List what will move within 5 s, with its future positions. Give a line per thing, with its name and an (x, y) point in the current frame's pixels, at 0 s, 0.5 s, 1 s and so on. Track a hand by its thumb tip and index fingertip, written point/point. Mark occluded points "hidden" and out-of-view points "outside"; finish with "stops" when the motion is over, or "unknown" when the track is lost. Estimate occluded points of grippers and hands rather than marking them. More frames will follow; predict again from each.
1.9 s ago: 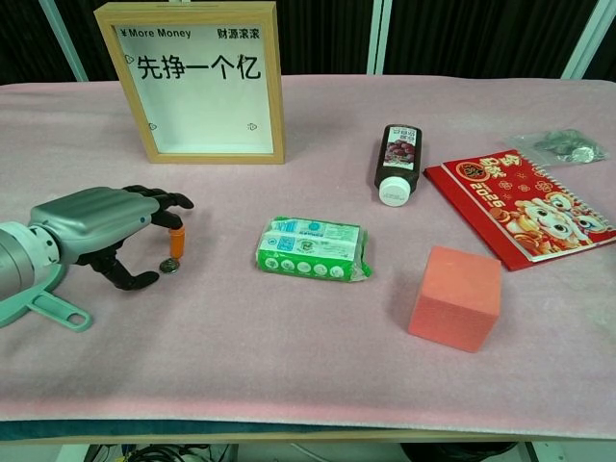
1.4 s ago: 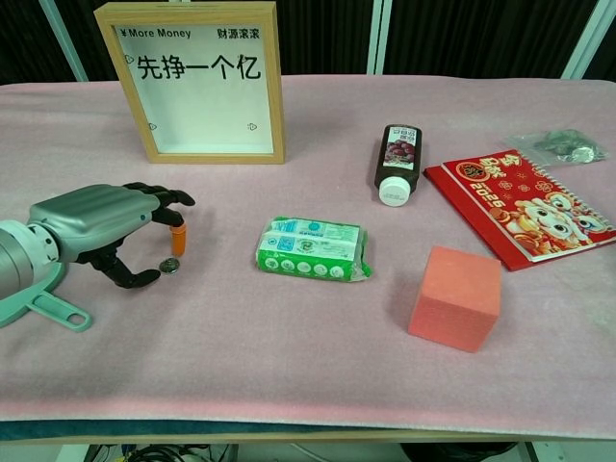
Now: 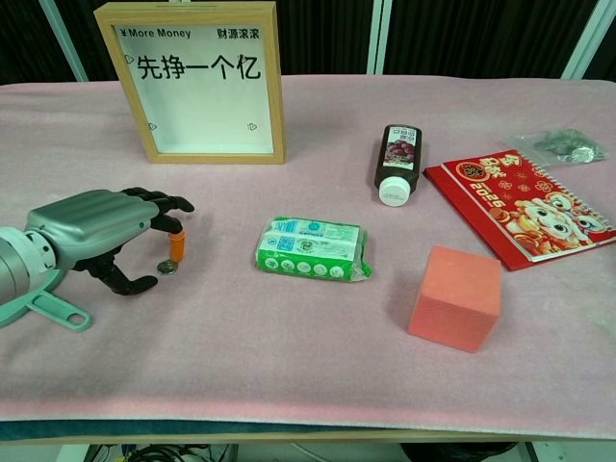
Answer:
five-fingered robot hand: (156, 280)/(176, 261) (157, 283)/(176, 265) (159, 281)/(177, 265) (160, 278)/(176, 264) (162, 276)/(176, 265) (164, 274)/(177, 265) (165, 271)/(177, 265) (165, 270)/(176, 265) (165, 269)/(175, 264) (164, 265)/(174, 260) (164, 259)/(172, 255)

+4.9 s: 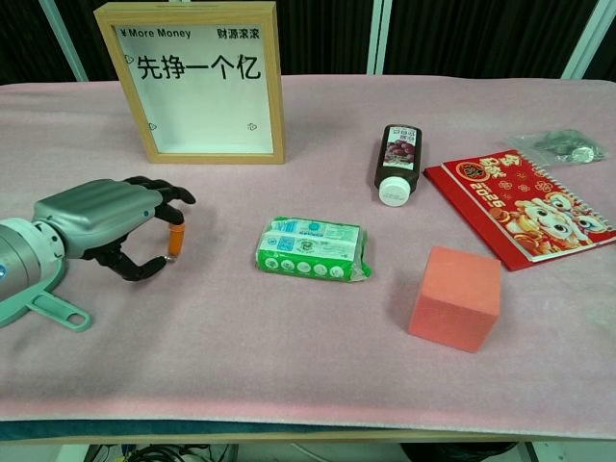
silver coin: (167, 259) (166, 256) (164, 255) (165, 242) (149, 169) (138, 56) hidden hidden hidden (196, 0) hidden
five-fingered robot hand: (165, 260)/(173, 256) (162, 255)/(167, 252) (162, 254)/(164, 253) (161, 241)/(164, 239) (143, 167)/(147, 165) (132, 51)/(136, 49) outside outside outside outside outside

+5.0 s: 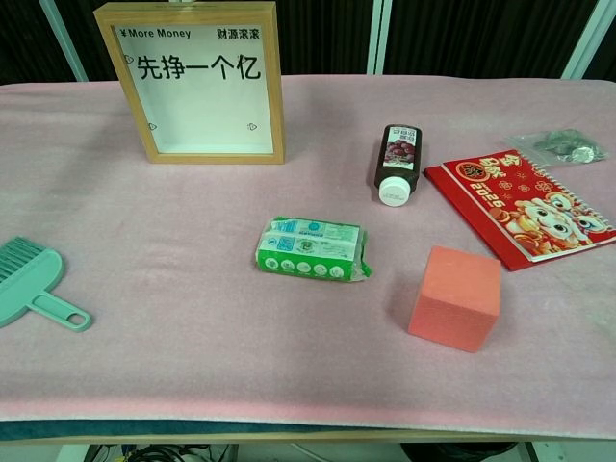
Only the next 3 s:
silver coin: hidden hidden (194, 1) (199, 23) (224, 129) (257, 147) (264, 148)

